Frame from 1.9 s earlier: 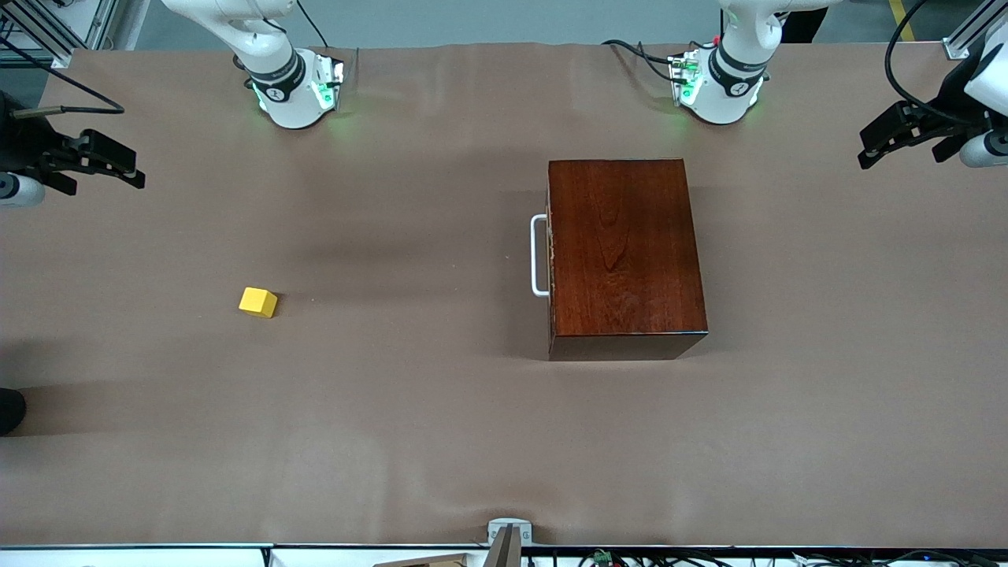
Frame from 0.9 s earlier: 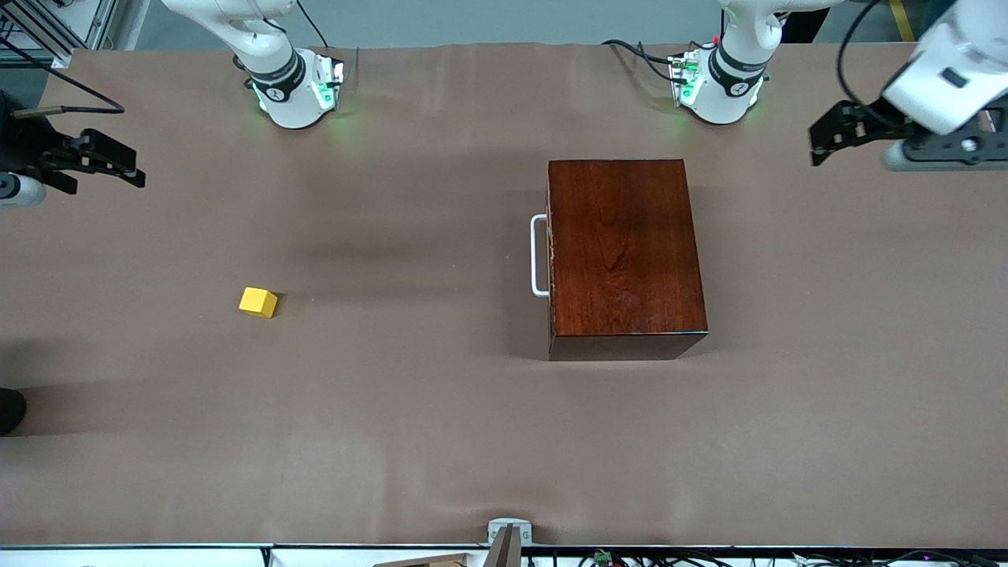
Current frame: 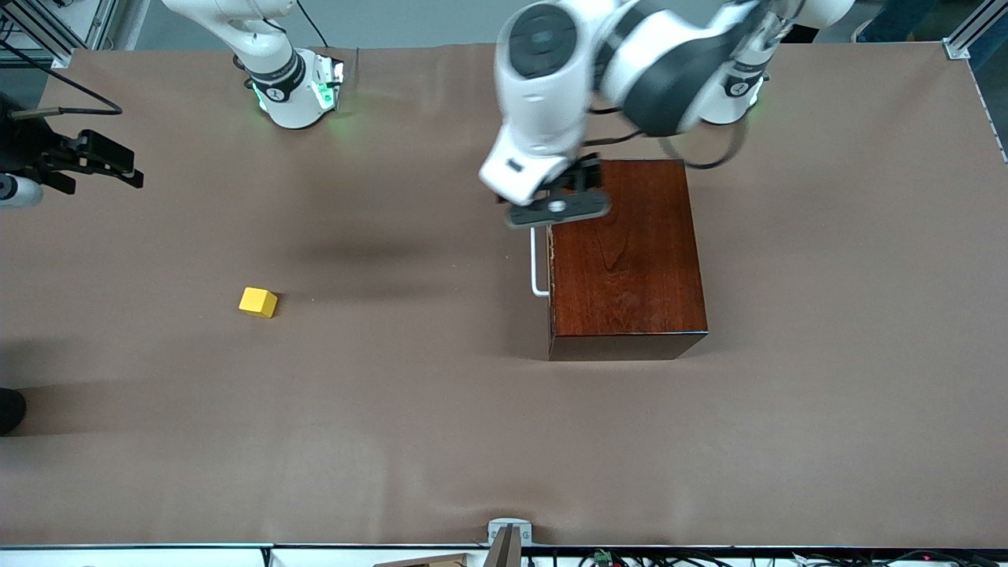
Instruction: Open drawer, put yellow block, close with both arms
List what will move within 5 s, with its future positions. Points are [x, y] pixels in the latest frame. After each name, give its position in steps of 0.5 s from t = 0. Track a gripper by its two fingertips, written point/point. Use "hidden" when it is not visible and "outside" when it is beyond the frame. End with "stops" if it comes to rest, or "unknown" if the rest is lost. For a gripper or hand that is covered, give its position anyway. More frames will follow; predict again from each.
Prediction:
wooden drawer with white handle: [616, 257] [616, 257] [616, 257] [616, 257] [613, 257] [597, 257] [581, 257] [572, 257] [561, 257] stops
robot's left gripper: [519, 206]/[574, 197] [484, 238]/[528, 228] [493, 251]/[534, 242] [498, 254]/[537, 246] [493, 257]/[533, 249] [474, 261]/[515, 250] [458, 260]/[499, 249] [449, 261]/[491, 249] [439, 261]/[481, 248] [429, 259]/[471, 248] [429, 258]/[471, 246]
robot's right gripper: [76, 187]/[139, 181] [75, 187]/[138, 181] [75, 187]/[138, 181] [75, 187]/[138, 181] [75, 187]/[138, 181] [75, 187]/[138, 181] [75, 187]/[138, 181] [76, 187]/[139, 181] [67, 196]/[129, 193] [73, 210]/[133, 207] [100, 244]/[156, 242]

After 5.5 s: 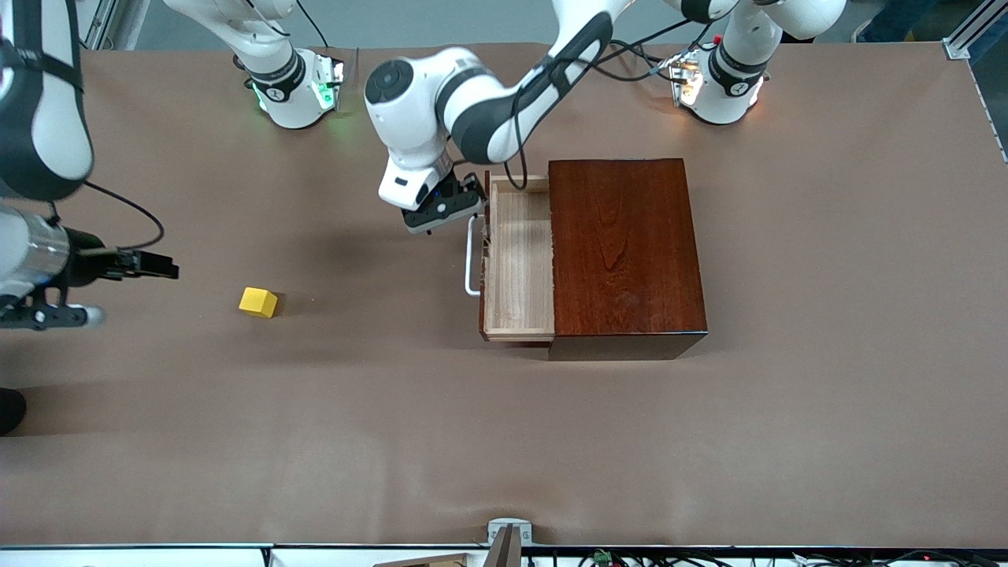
yellow block: [258, 302] [258, 302] [258, 302] [260, 300] [265, 293] [270, 287] [285, 278] [325, 263] [406, 234] [468, 227] [493, 228]
robot's left gripper: [430, 231]/[472, 215] [459, 199]/[508, 180] [627, 200]/[691, 179] [774, 208]/[845, 196] [840, 200]/[913, 193] [847, 199]/[918, 192] [841, 200]/[912, 194] [825, 202]/[892, 198] [834, 193]/[902, 187] [843, 194]/[910, 188] [844, 194]/[912, 187]
robot's right gripper: [121, 274]/[173, 272] [159, 302]/[205, 302] [195, 305]/[236, 306] [226, 303]/[265, 305] [249, 301]/[273, 302] [246, 290]/[268, 293] [280, 275]/[304, 283] [315, 258]/[339, 270] [397, 227]/[417, 247] [461, 220]/[472, 245] [501, 216]/[506, 242]

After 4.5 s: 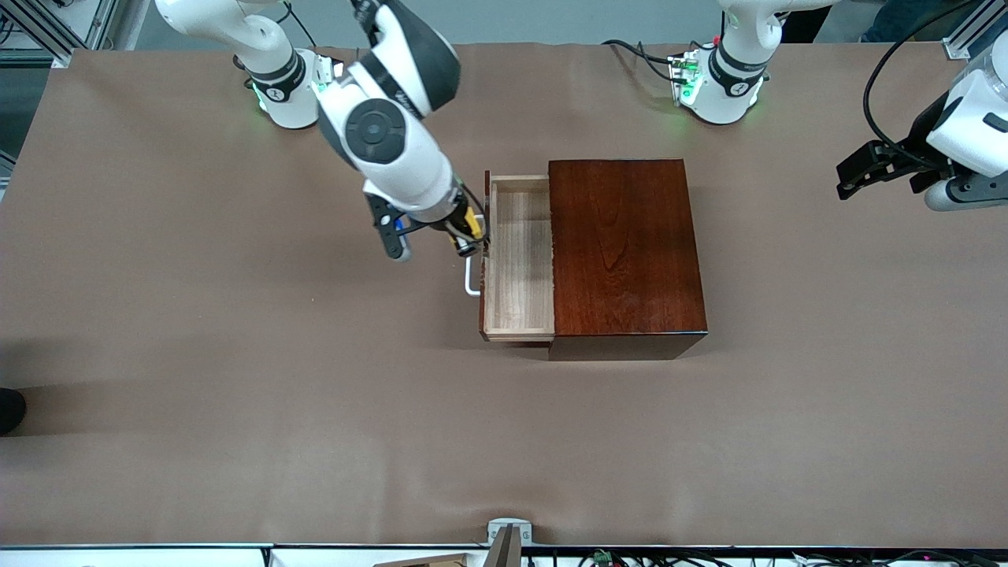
yellow block: [469, 227] [494, 228] [515, 230] [520, 241] stops
robot's left gripper: [843, 194]/[910, 188] [844, 193]/[912, 187] [849, 182]/[919, 176] [850, 181]/[920, 175] [850, 181]/[920, 175] [851, 181]/[921, 175] [851, 181]/[921, 175] [824, 177]/[891, 175] [645, 184]/[706, 182] [466, 228]/[514, 208] [404, 257]/[440, 234]
robot's right gripper: [462, 219]/[473, 245] [502, 217]/[507, 243] [513, 222]/[518, 246] [519, 231]/[524, 255] [508, 223]/[520, 265] [450, 242]/[462, 291] [340, 239]/[365, 288] [225, 209]/[272, 244] [158, 184]/[220, 198] [125, 190]/[191, 183] [88, 178]/[150, 161]

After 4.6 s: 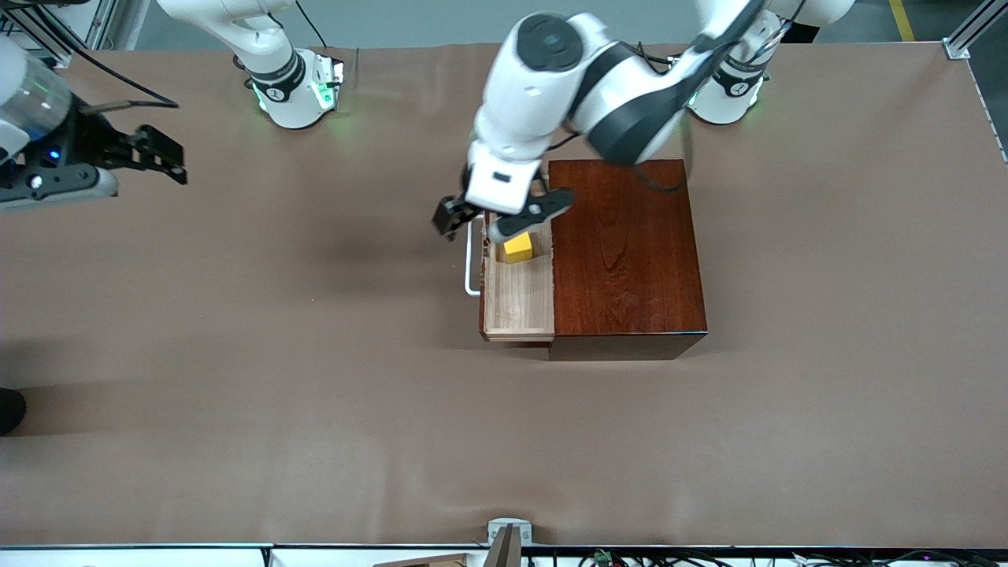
yellow block: [517, 244] [517, 244] [518, 244] [526, 244] [542, 244] hidden hidden hidden hidden hidden hidden
wooden drawer with white handle: [551, 257] [552, 257] [552, 257] [562, 257] [583, 257] [606, 257] [616, 257] stops
robot's left gripper: [450, 235]/[496, 213] [404, 258]/[439, 235] [425, 279]/[456, 254] [440, 280]/[469, 251] [465, 282]/[492, 250] [490, 285]/[513, 250] [504, 288]/[526, 252] [504, 289]/[526, 253] [464, 286]/[491, 252] [548, 278]/[588, 241] [723, 261]/[778, 234]
robot's right gripper: [118, 189]/[182, 179] [81, 178]/[144, 161] [49, 180]/[113, 165] [35, 192]/[103, 176] [39, 190]/[106, 179] [46, 187]/[112, 176] [55, 185]/[121, 177] stops

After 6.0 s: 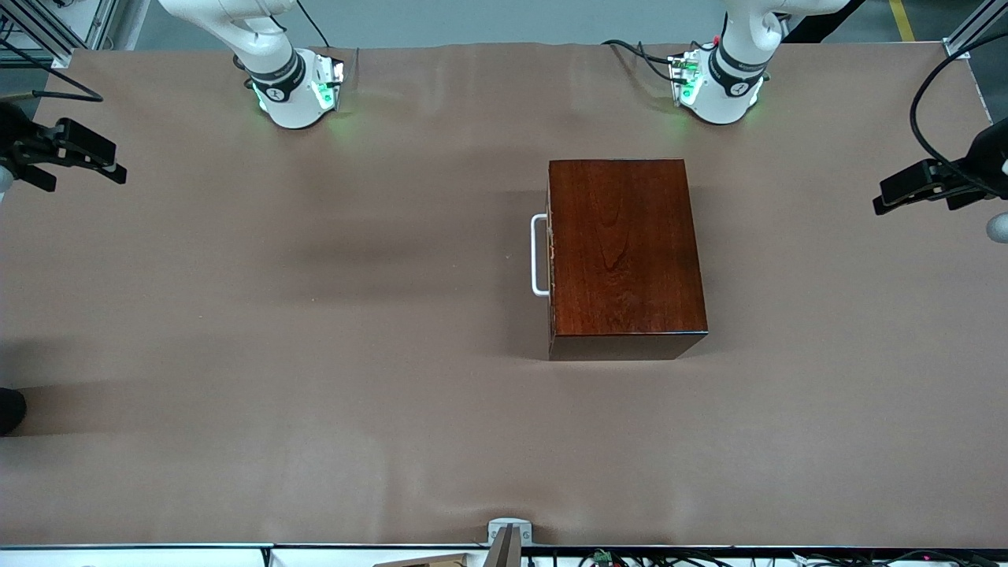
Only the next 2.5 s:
robot's left gripper: [879, 208]/[947, 204] [869, 178]/[935, 175] [878, 167]/[945, 163] [890, 175]/[958, 170] [870, 172]/[939, 169] [853, 177]/[922, 175]

